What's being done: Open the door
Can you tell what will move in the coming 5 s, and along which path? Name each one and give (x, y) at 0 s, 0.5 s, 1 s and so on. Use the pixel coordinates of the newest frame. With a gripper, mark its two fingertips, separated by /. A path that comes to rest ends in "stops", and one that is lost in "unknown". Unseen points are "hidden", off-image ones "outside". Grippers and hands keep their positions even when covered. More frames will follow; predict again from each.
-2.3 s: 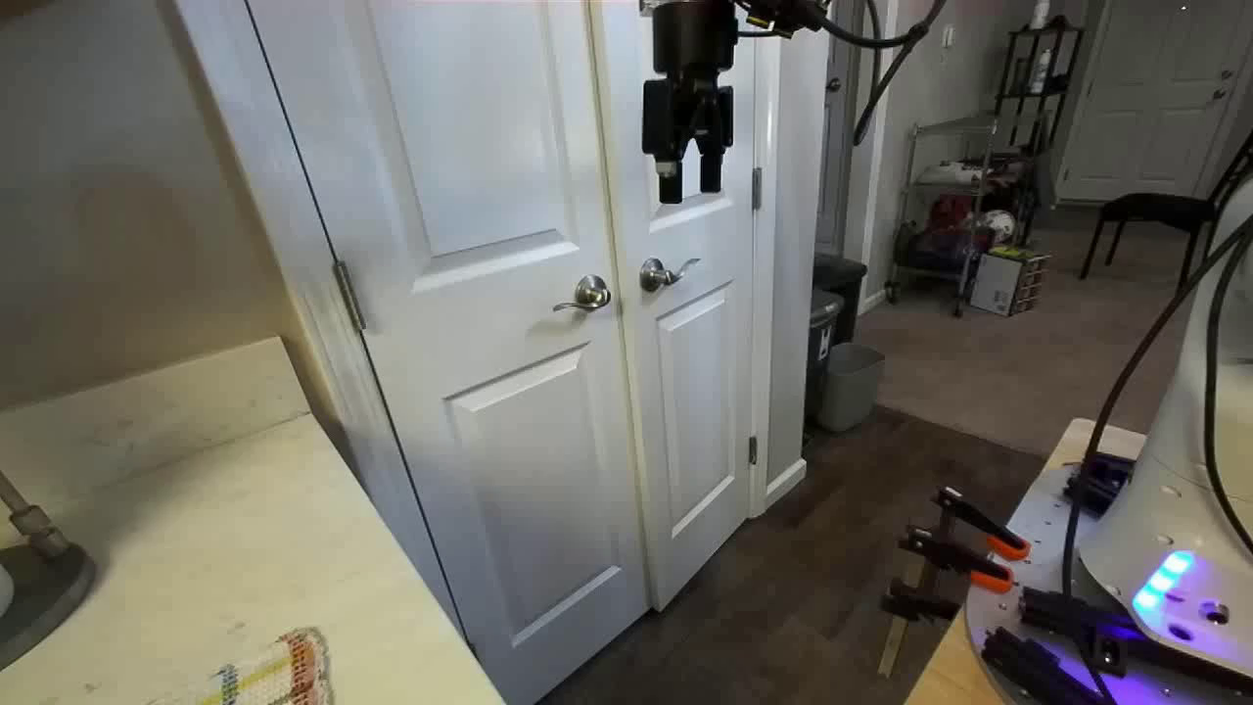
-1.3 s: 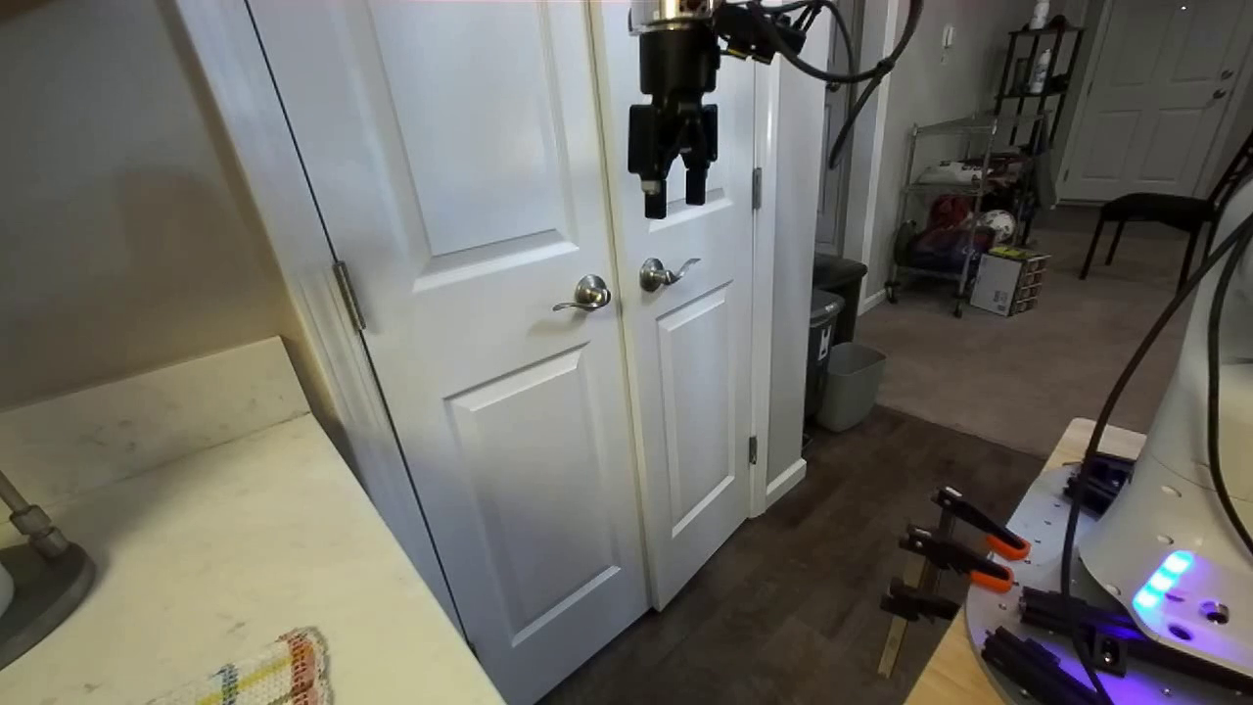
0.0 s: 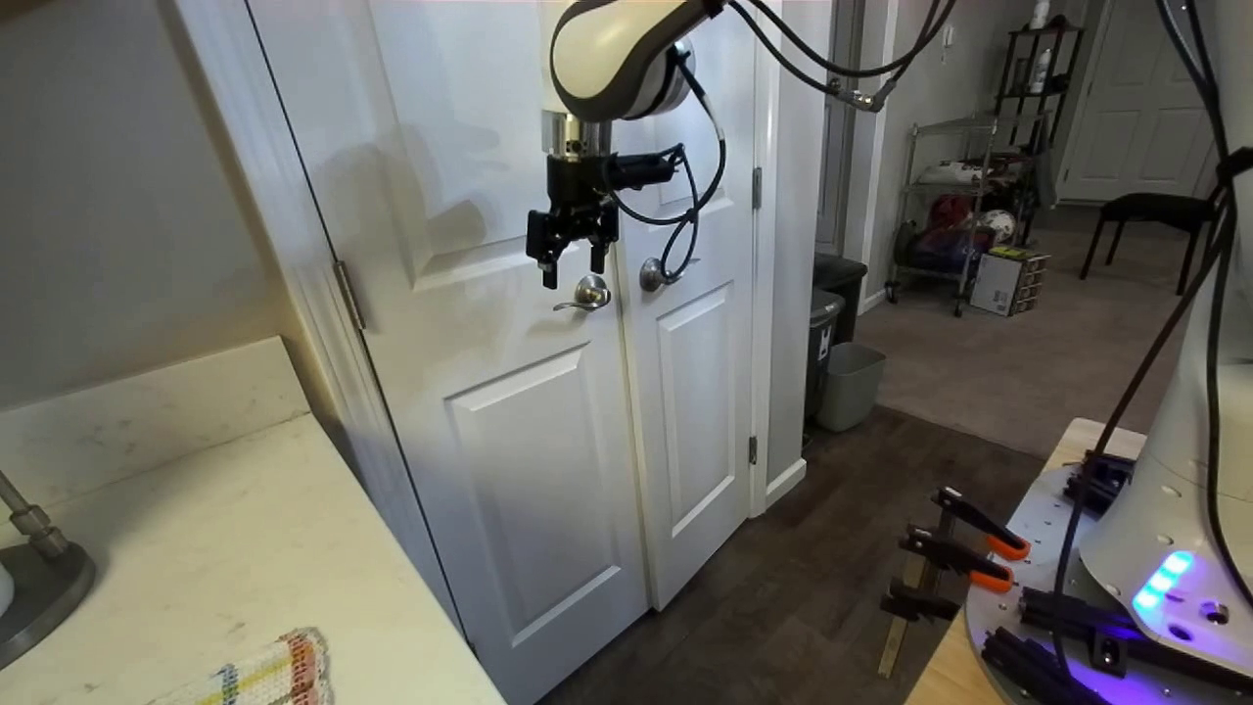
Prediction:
gripper: (597, 273)/(553, 287) (597, 288)/(556, 303) (601, 294)/(561, 309) (599, 293)/(560, 309) (590, 294)/(550, 309) (584, 298)/(545, 313) (584, 302)/(545, 317) (587, 305)/(547, 319) (592, 309)/(550, 323) (598, 312)/(549, 315) (614, 283)/(565, 277)

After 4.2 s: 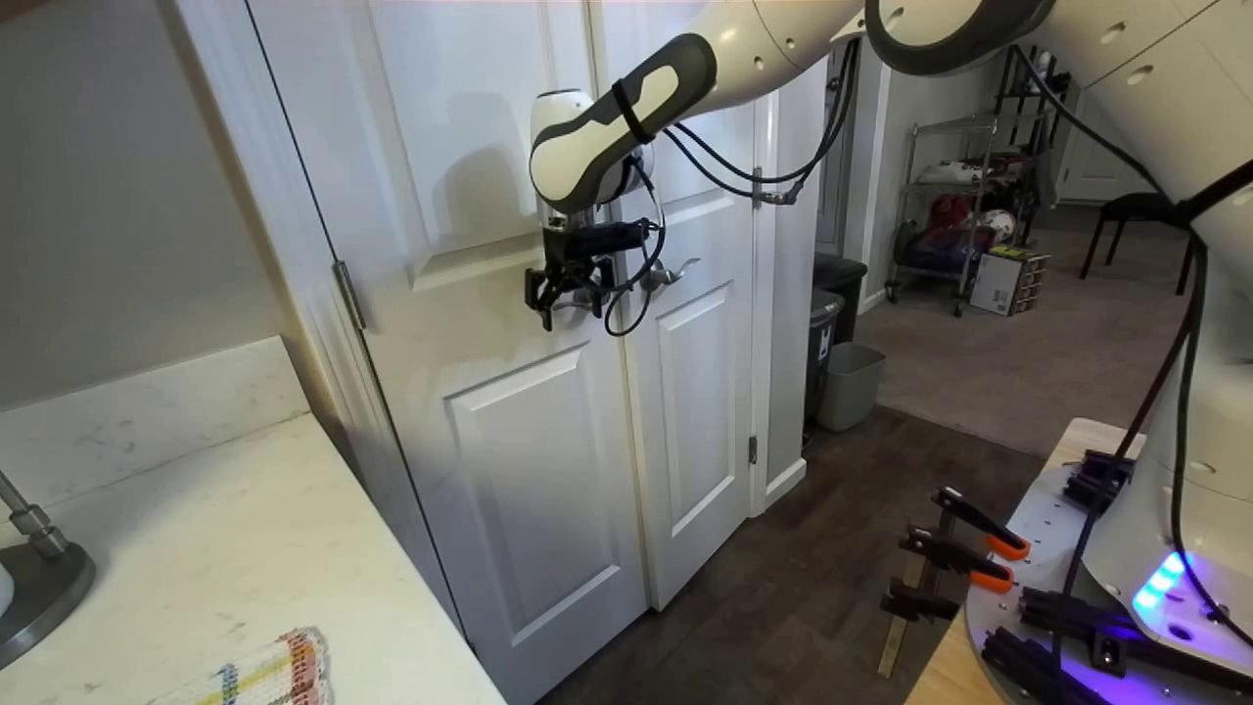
gripper: (596, 317)/(551, 328) (604, 297)/(555, 296) (617, 283)/(569, 276) (625, 302)/(578, 294) (625, 311)/(578, 303) (624, 311)/(578, 303) (620, 315)/(575, 304) (626, 322)/(582, 311) (628, 322)/(584, 312) (631, 321)/(585, 312) (617, 311)/(569, 304)

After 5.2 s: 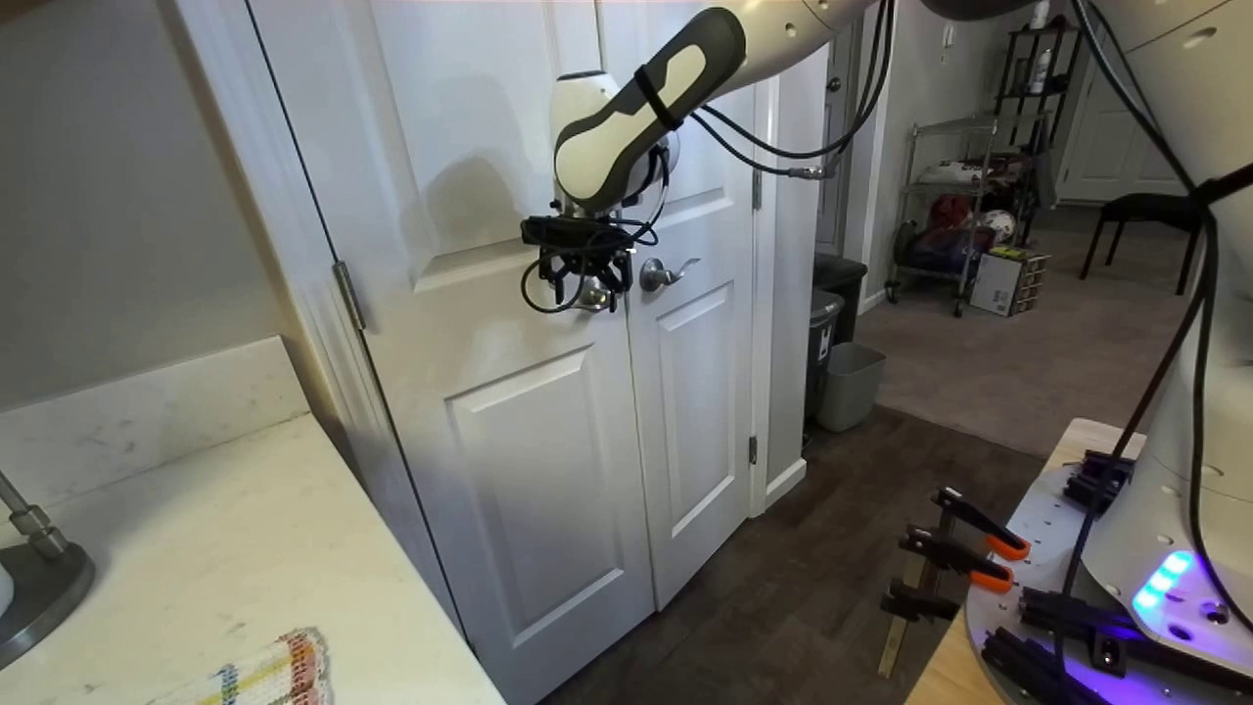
white panelled door with lever handle: (493, 305) (494, 306) (495, 307) (496, 307) (497, 307) (497, 307) (497, 307) (499, 309) (507, 313) (518, 319) (525, 320)
gripper: (611, 309)/(563, 302) (610, 311)/(562, 304) (609, 314)/(561, 307) (611, 317)/(561, 311) (612, 318)/(562, 311) (611, 318)/(561, 311) (610, 319)/(561, 311) (611, 326)/(563, 315) (618, 334)/(571, 320) (631, 352)/(580, 336) (629, 383)/(571, 367)

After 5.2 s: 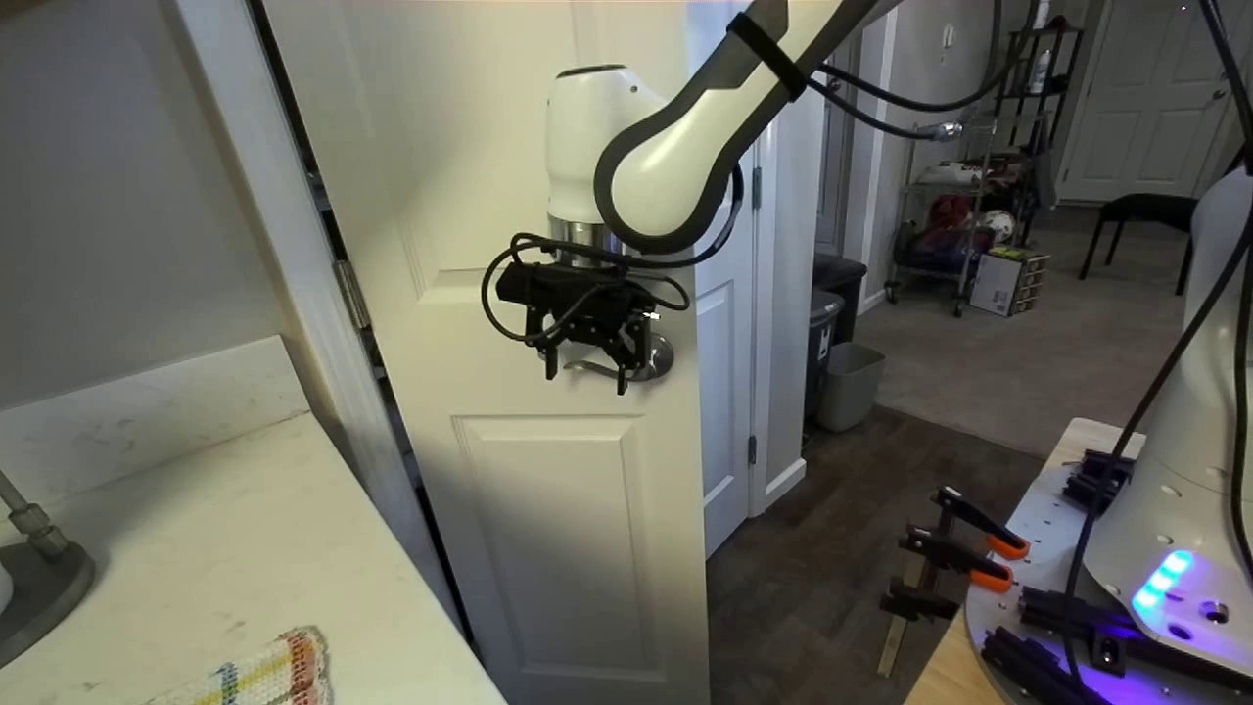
gripper: (620, 391)/(557, 377) (592, 373)/(521, 363) (605, 377)/(529, 369) (686, 385)/(604, 384) (777, 346)/(692, 348) (816, 309)/(734, 306) (844, 270)/(775, 265) (807, 260)/(747, 250) (770, 269)/(715, 256) (761, 272)/(707, 258) (717, 267)/(670, 240)

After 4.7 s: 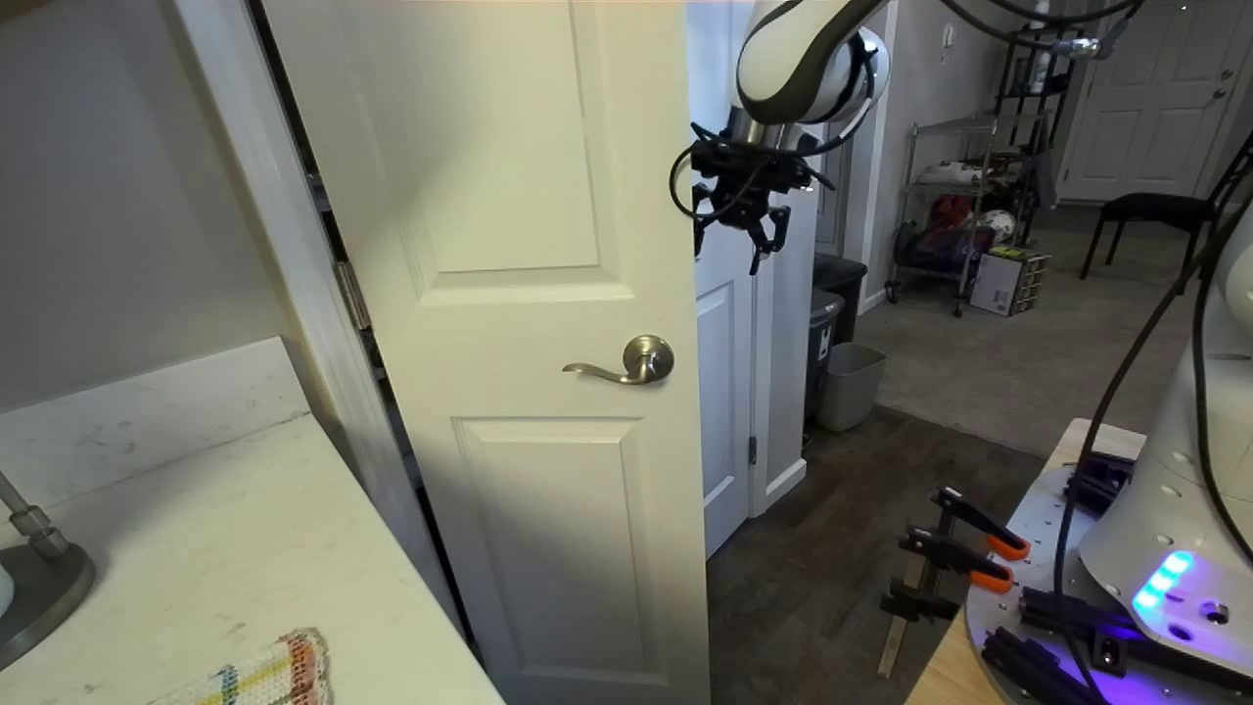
gripper: (752, 273)/(699, 257) (709, 265)/(665, 235) (712, 261)/(673, 229) (746, 247)/(706, 218) (787, 205)/(741, 180) (790, 195)/(736, 173) (784, 196)/(729, 175) (783, 196)/(728, 175) (734, 206)/(684, 176) (711, 211)/(659, 177) (708, 223)/(649, 188)

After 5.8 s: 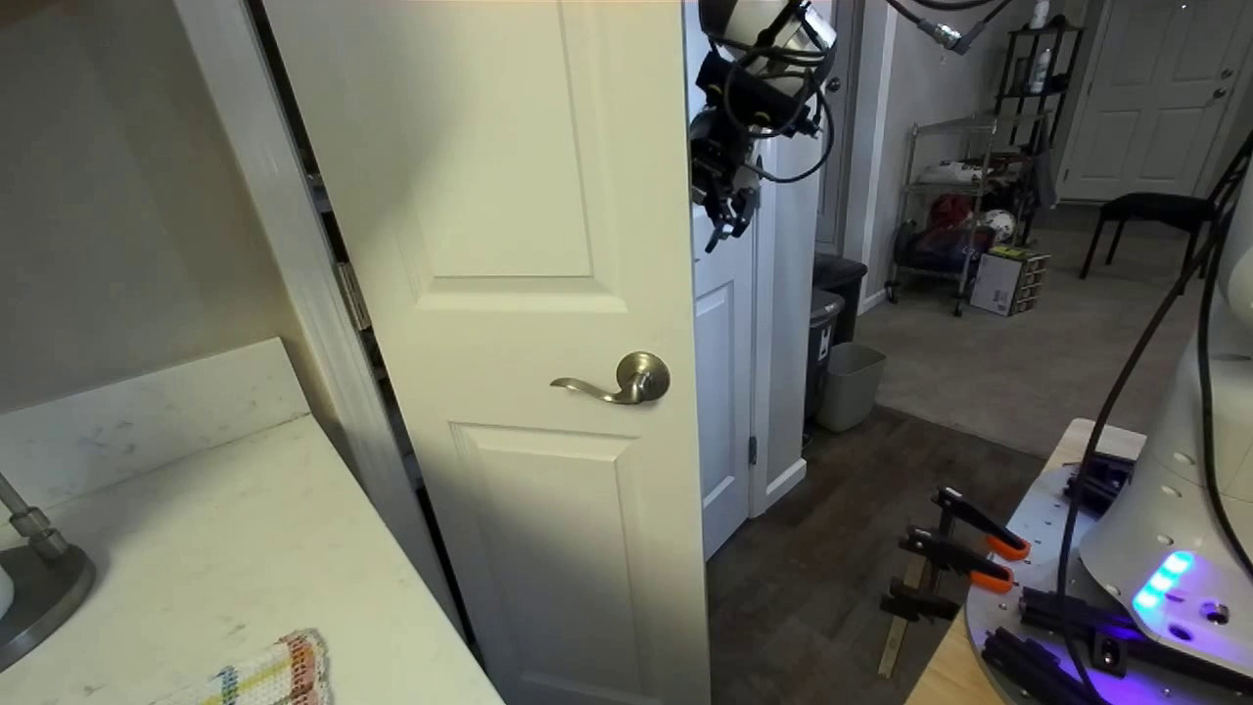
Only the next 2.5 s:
white panelled door with lever handle: (527, 319) (524, 319) (519, 319) (504, 318) (488, 317) (476, 315)
gripper: (710, 248)/(643, 214) (710, 264)/(640, 232) (697, 276)/(622, 242) (684, 293)/(599, 257) (661, 294)/(572, 254) (620, 295)/(527, 252)

